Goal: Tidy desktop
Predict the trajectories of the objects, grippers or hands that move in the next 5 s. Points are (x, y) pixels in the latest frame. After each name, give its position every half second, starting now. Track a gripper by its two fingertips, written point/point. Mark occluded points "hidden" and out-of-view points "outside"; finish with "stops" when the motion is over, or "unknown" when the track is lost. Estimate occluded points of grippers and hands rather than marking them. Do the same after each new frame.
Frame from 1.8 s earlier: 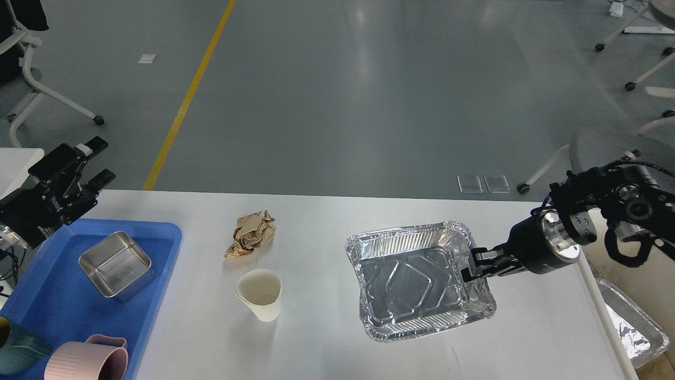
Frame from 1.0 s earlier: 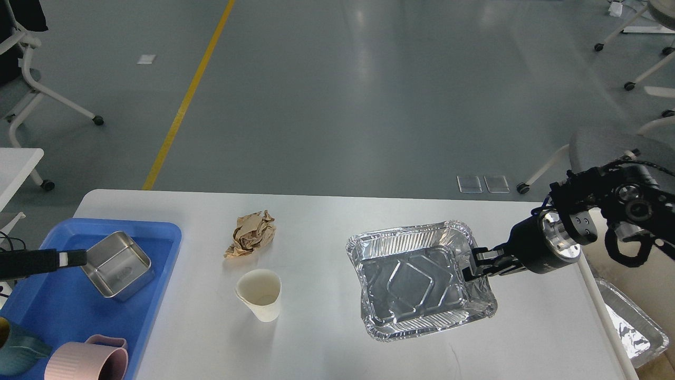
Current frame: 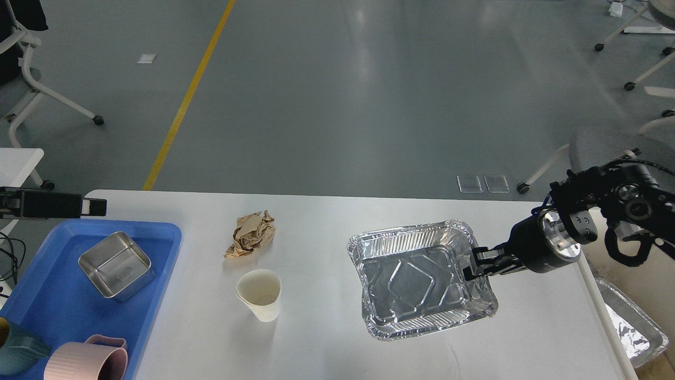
white paper cup: (260, 294) (260, 294) (260, 294) (253, 300) (226, 269) (162, 158) (168, 63) (330, 142) (405, 215) (436, 249) (439, 259)
robot's left gripper: (103, 201)/(64, 199) (209, 256)/(175, 251) (241, 283)/(219, 281) (235, 298)/(235, 298) (227, 290)/(227, 290) (156, 168)/(156, 168) (122, 50)/(122, 50) (316, 145)/(316, 145) (391, 204)/(391, 204) (423, 236)/(423, 236) (435, 250)/(413, 238)

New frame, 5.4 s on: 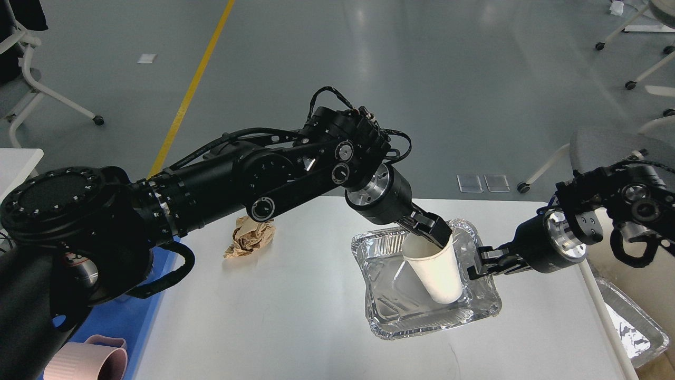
aluminium foil tray: (425, 280) (425, 278) (424, 277) (424, 277) (425, 278) (425, 279) (426, 277) (427, 274) (427, 271) (433, 265) (437, 267)
white paper cup: (433, 265) (440, 272) (439, 272) (439, 272) (440, 274) (440, 275) (441, 273) (442, 270) (442, 268) (448, 261) (450, 263)
robot's left gripper: (447, 239)/(413, 222) (441, 189)/(399, 177) (334, 151)/(303, 147) (235, 192)/(209, 191) (149, 177)/(119, 177) (55, 151)/(17, 149) (114, 156)/(81, 157) (222, 198)/(193, 200) (246, 212)/(216, 217) (262, 226)/(229, 234) (260, 244)/(253, 245)
robot's right gripper: (466, 272)/(466, 272) (466, 269)/(466, 269) (465, 269)/(465, 269) (464, 271)/(464, 271) (464, 274)/(464, 274) (465, 274)/(465, 274) (465, 274)/(465, 274) (467, 269)/(467, 269) (468, 266)/(468, 266) (473, 260)/(473, 260) (476, 262)/(476, 262)

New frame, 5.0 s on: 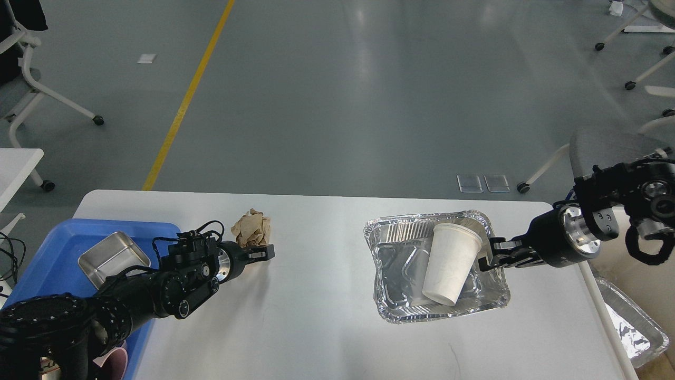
crumpled brown paper: (250, 232) (253, 233) (225, 211) (178, 163) (245, 119) (363, 168) (427, 230) (422, 241) (418, 237) (425, 230) (429, 232)
robot's left gripper: (260, 245)/(253, 246) (269, 254)/(269, 254) (239, 233)/(239, 233) (169, 191)/(169, 191) (229, 119)/(229, 119) (388, 202)/(388, 202) (418, 255)/(416, 255) (420, 273)/(404, 265) (438, 263)/(403, 251) (445, 253)/(408, 244) (449, 251)/(411, 242)

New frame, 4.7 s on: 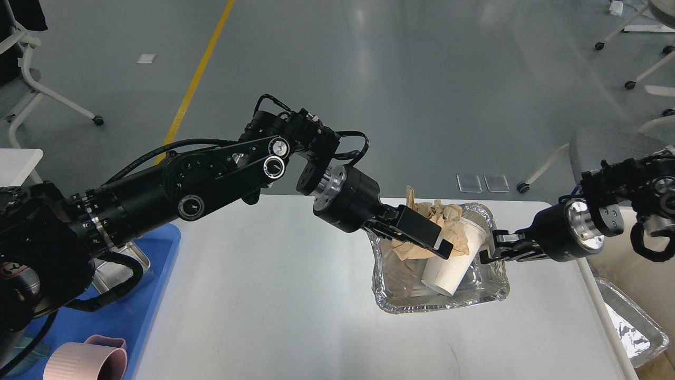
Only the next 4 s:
aluminium foil tray: (439, 259) (443, 256) (456, 246) (487, 219) (518, 192) (577, 211) (656, 267) (655, 311) (625, 325)
white paper cup: (454, 254) (458, 252) (471, 244) (502, 220) (533, 196) (587, 219) (658, 280) (656, 327) (626, 347)
crumpled brown paper: (428, 228) (429, 234) (437, 228) (461, 201) (484, 174) (552, 188) (650, 236) (649, 286) (612, 307)
robot's left gripper: (453, 248)/(414, 240) (447, 249)/(409, 241) (449, 209)/(410, 209) (436, 174)/(400, 181) (373, 113)/(344, 132) (277, 78)/(265, 112) (192, 90)/(201, 129) (167, 98)/(182, 137) (159, 93)/(176, 132)
robot's right gripper: (477, 255)/(477, 255) (481, 252)/(481, 252) (488, 254)/(488, 254) (498, 244)/(498, 244) (541, 217)/(541, 217) (625, 210)/(625, 210) outside outside outside

